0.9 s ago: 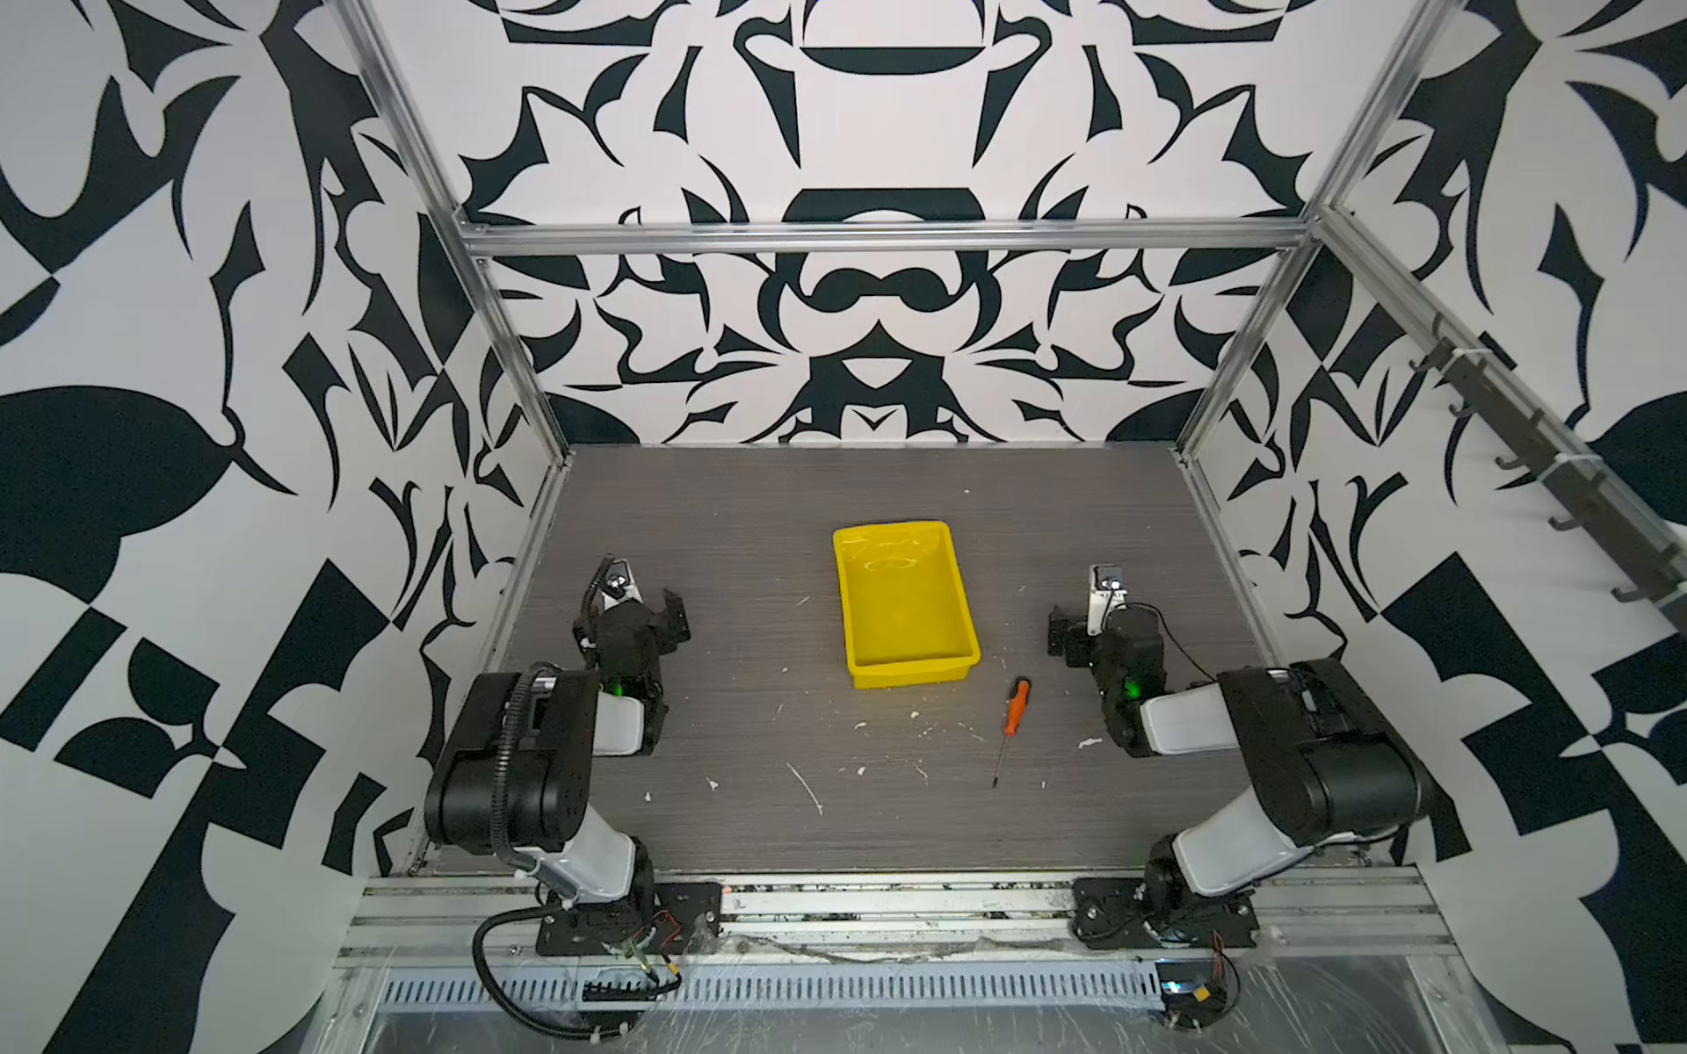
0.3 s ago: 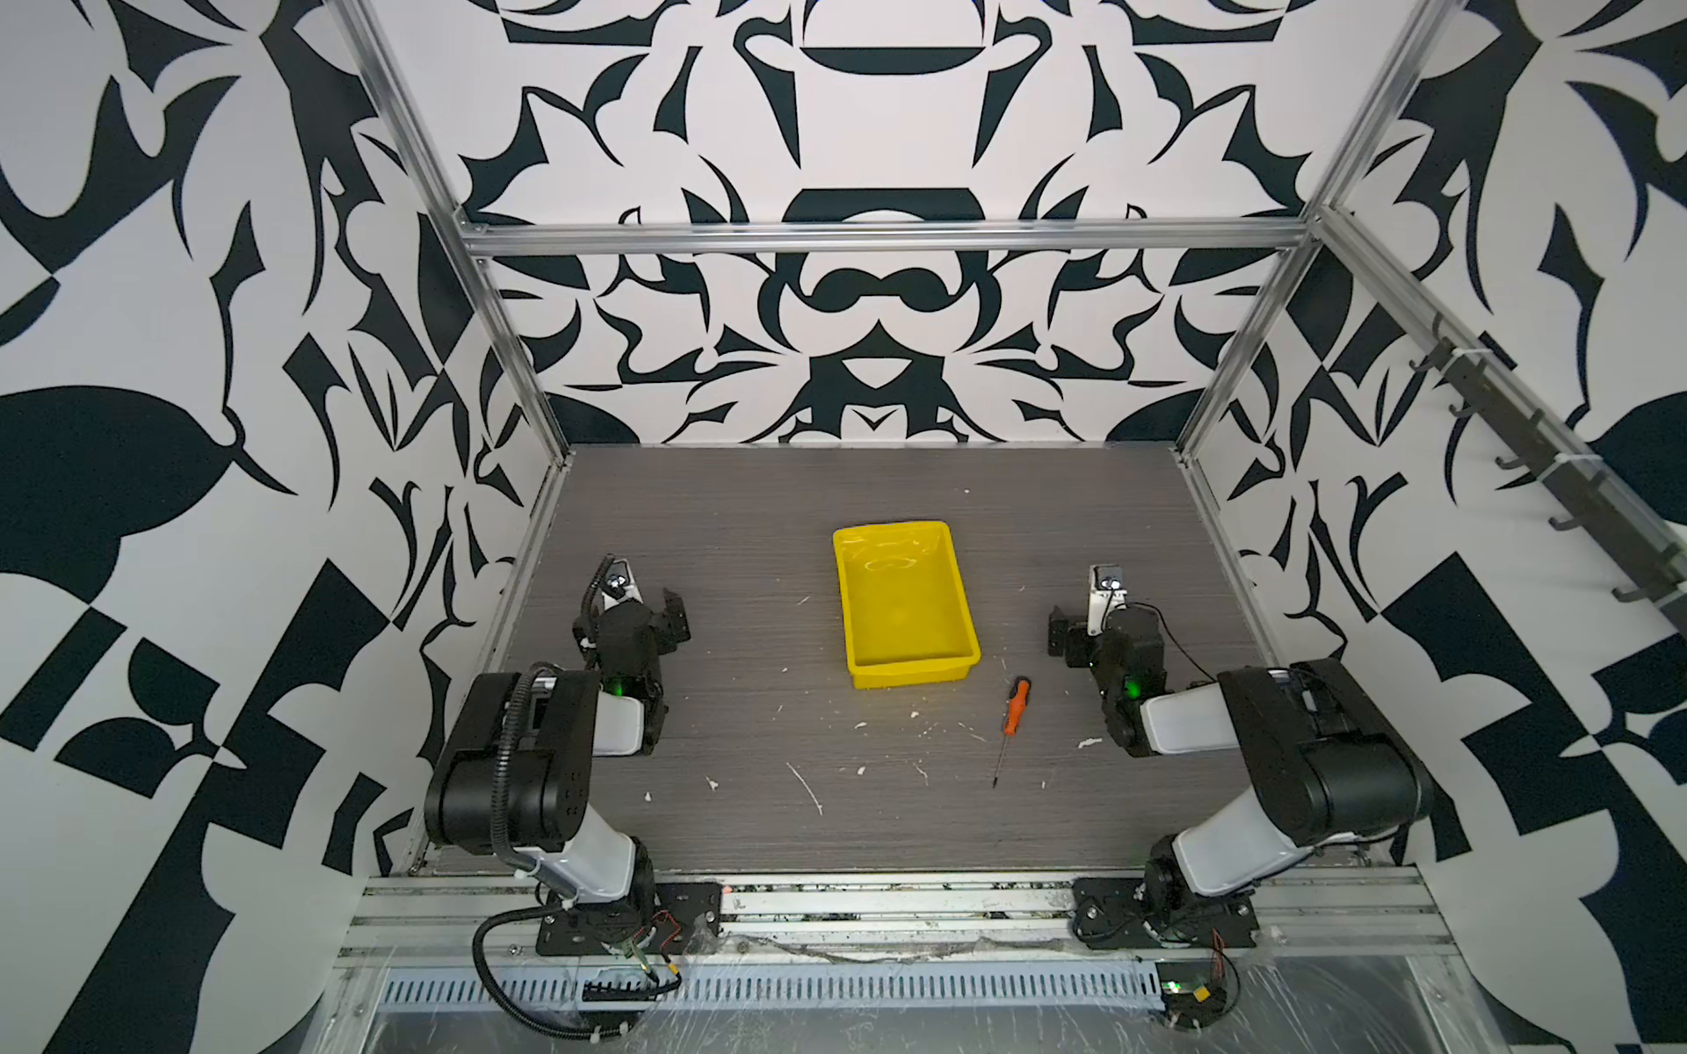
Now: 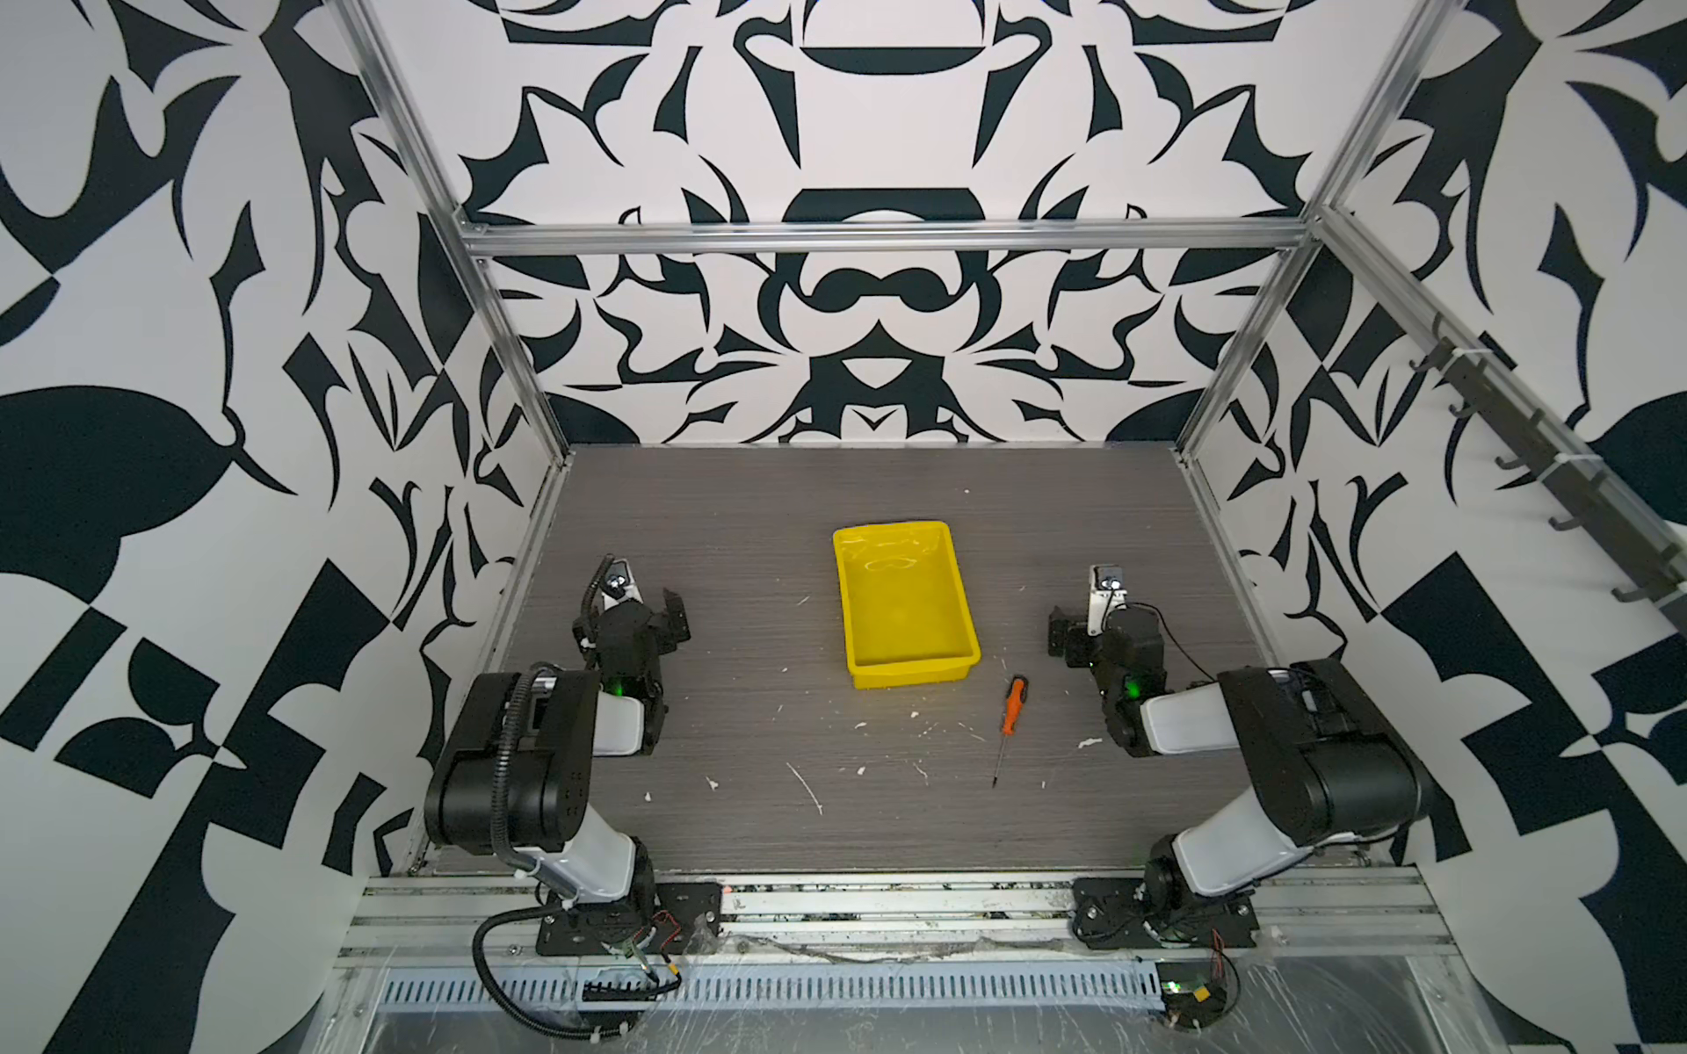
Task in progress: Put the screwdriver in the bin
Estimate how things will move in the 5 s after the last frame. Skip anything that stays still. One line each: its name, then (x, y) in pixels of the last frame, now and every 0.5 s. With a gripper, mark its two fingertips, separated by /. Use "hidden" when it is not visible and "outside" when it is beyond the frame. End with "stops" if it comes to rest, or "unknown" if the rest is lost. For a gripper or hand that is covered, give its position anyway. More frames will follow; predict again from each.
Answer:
orange-handled screwdriver: (1010, 725) (1010, 725) (1010, 725) (1010, 725) (1010, 725) (1010, 725) (1007, 725) (1010, 725) (1022, 730) (1037, 644) (923, 581)
left gripper: (630, 593)/(672, 593) (630, 588)/(672, 588) (633, 574)/(667, 559) (648, 631)/(680, 647) (658, 655)/(687, 682) stops
right gripper: (1057, 611)/(1102, 611) (1060, 603)/(1104, 603) (1107, 611)/(1139, 585) (1088, 643)/(1118, 615) (1057, 668)/(1086, 641) (1020, 693)/(1046, 667) (1006, 702)/(1032, 680) (1007, 701)/(1028, 693) (1017, 703)/(1038, 695) (1032, 627)/(1053, 622) (920, 560)/(939, 558)

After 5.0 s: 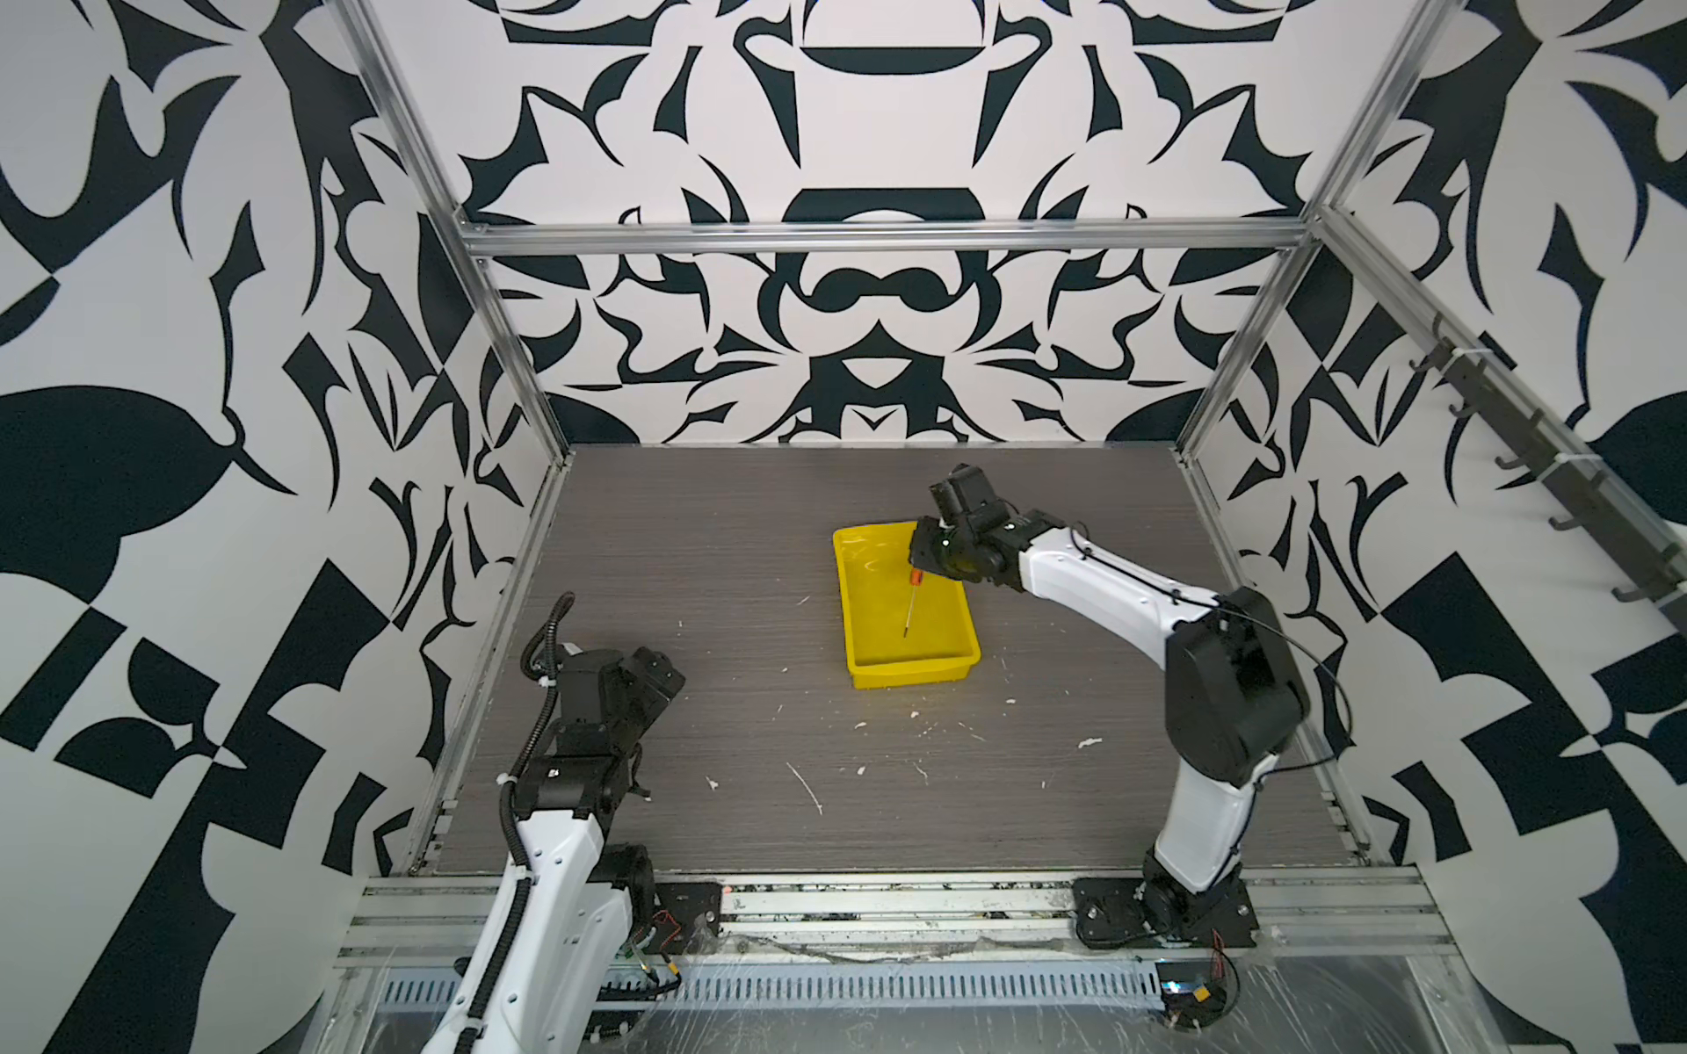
orange-handled screwdriver: (915, 577) (891, 596) (888, 596) (859, 596) stops
left gripper: (656, 656)/(680, 682) (659, 661)/(683, 688) (656, 661)/(680, 688) (654, 661)/(677, 688) (654, 662)/(678, 688) (656, 664)/(680, 690) (656, 662)/(680, 688) (658, 664)/(683, 689) (655, 654)/(682, 676) (633, 602)/(661, 625) (617, 599)/(658, 601)
right gripper: (912, 556)/(931, 553) (886, 572)/(904, 569) (880, 569)/(904, 567) (886, 551)/(912, 545) (979, 598)/(1006, 578) (1035, 601)/(1072, 594) (1066, 608)/(1105, 605) stops

